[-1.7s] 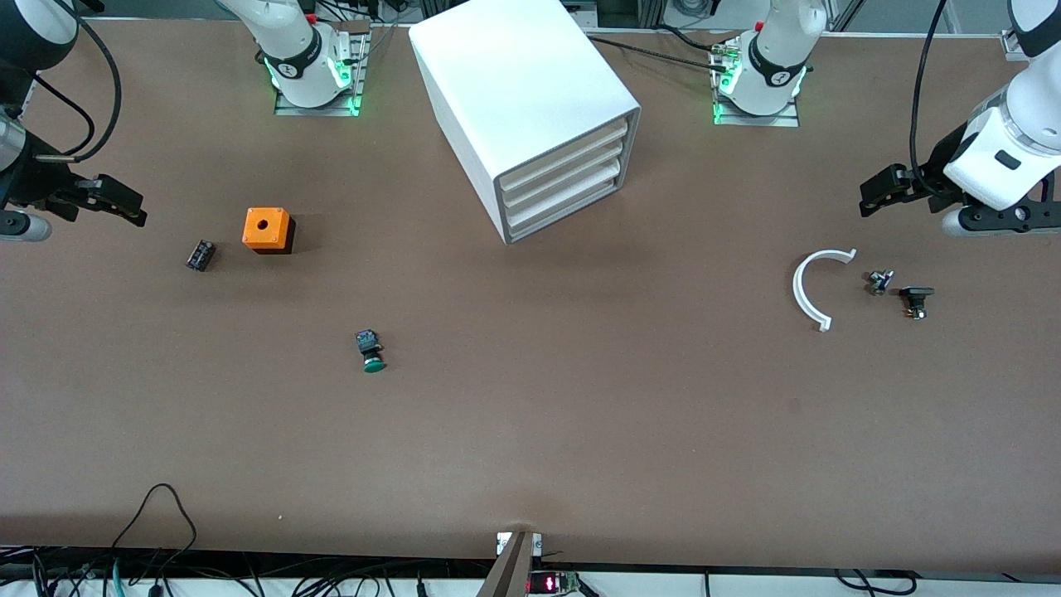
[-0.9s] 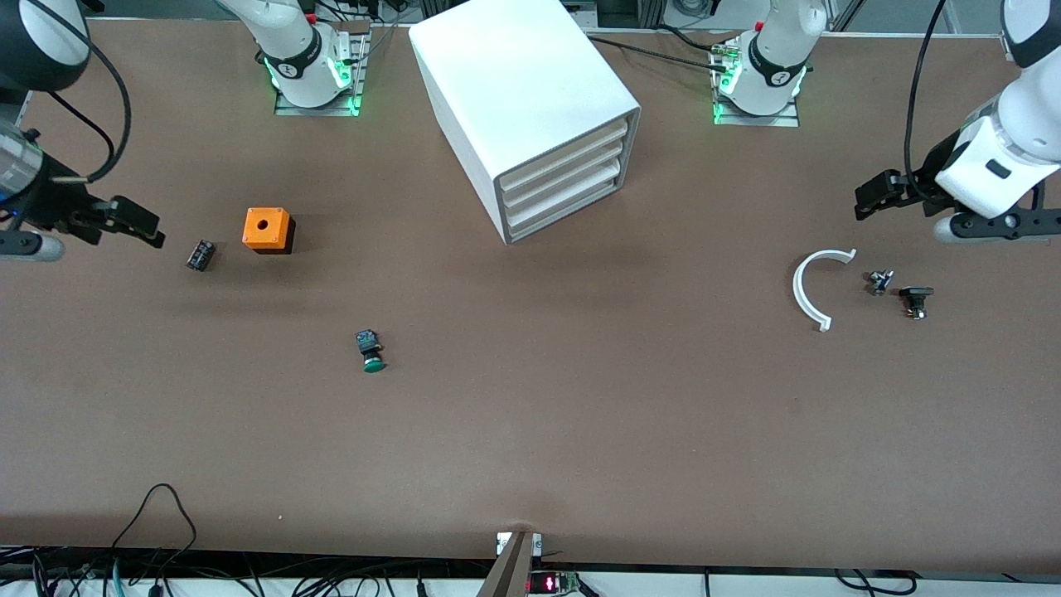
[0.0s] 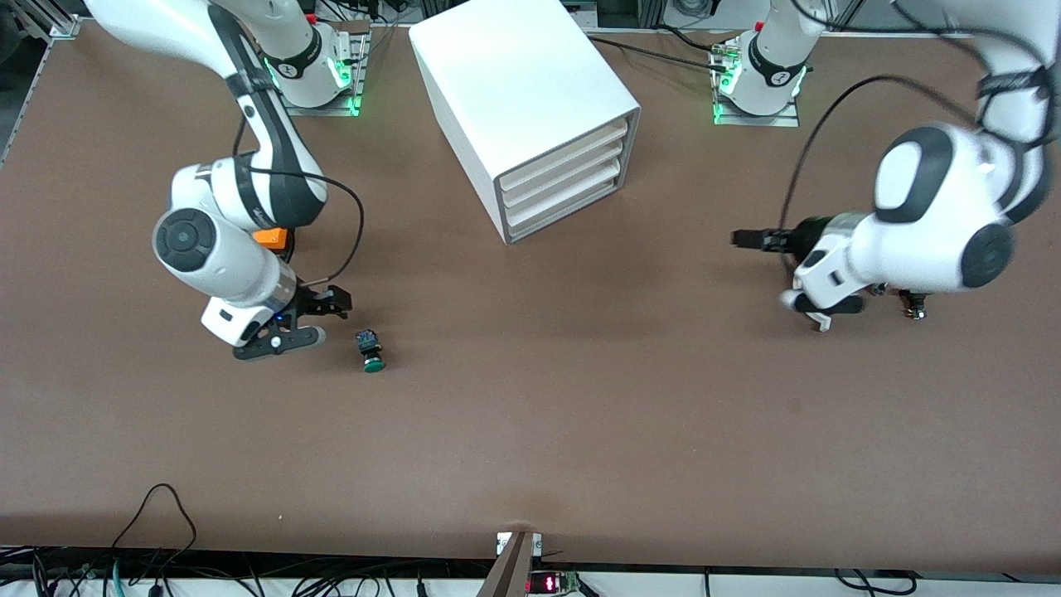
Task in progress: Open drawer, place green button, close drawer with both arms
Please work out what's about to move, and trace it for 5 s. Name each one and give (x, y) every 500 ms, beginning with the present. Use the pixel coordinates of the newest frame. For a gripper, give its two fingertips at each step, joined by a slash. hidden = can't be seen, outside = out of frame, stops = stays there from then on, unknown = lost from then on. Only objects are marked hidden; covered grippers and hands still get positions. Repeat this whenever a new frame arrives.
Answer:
green push button: (370, 350) (370, 350) (370, 352) (370, 359) (363, 373) (409, 364) (474, 329) (521, 292) (569, 254) (590, 240) (589, 244)
white drawer: (539, 172) (539, 172) (539, 172) (539, 172) (563, 197) (587, 224) stops
robot's left gripper: (729, 238)/(772, 241) (606, 216)/(636, 223) (571, 197)/(597, 211) (550, 188)/(570, 199) (574, 218)/(583, 223) (607, 258)/(614, 262) (666, 298)/(693, 314) (838, 259)/(882, 285) (893, 219)/(956, 236) stops
robot's right gripper: (293, 325)/(341, 315) (330, 348)/(373, 331) (345, 353)/(382, 337) (360, 351)/(377, 343) (348, 369)/(368, 360) (387, 372)/(404, 355) (480, 333)/(486, 312) (560, 277)/(557, 259) (582, 256)/(575, 240) (584, 253)/(577, 233) (576, 258)/(580, 217)

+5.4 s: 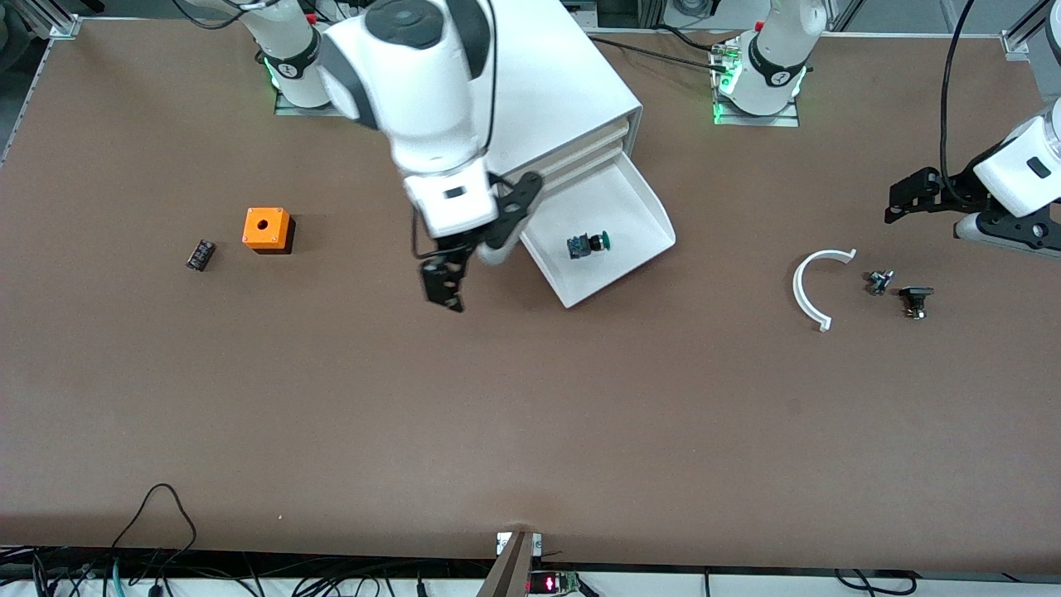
robot's left gripper: (888, 218)/(951, 232) (889, 213)/(953, 226) (889, 212)/(953, 226) (890, 211)/(953, 224) (908, 213)/(971, 224) (905, 214)/(968, 225) (904, 214)/(967, 225) (880, 222)/(941, 233) (762, 287)/(816, 288) (660, 314)/(703, 304) (613, 291)/(650, 277)
robot's right gripper: (458, 308)/(489, 262) (324, 344)/(381, 317) (209, 314)/(271, 315) (68, 243)/(133, 258) (71, 217)/(135, 225) stops

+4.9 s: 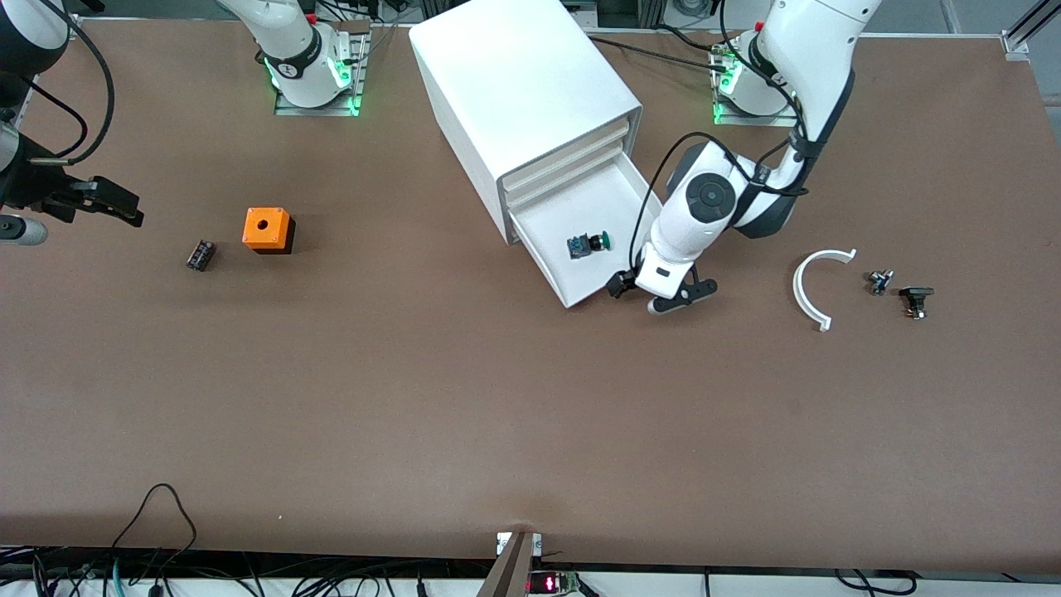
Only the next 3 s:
white drawer: (590, 229) (564, 200) (539, 172) stops
robot's left gripper: (616, 294)/(654, 280) (582, 268)/(618, 252) (549, 229)/(584, 210) (568, 251)/(603, 231) (720, 282)/(768, 272) (860, 208)/(926, 211) (862, 208)/(928, 213)

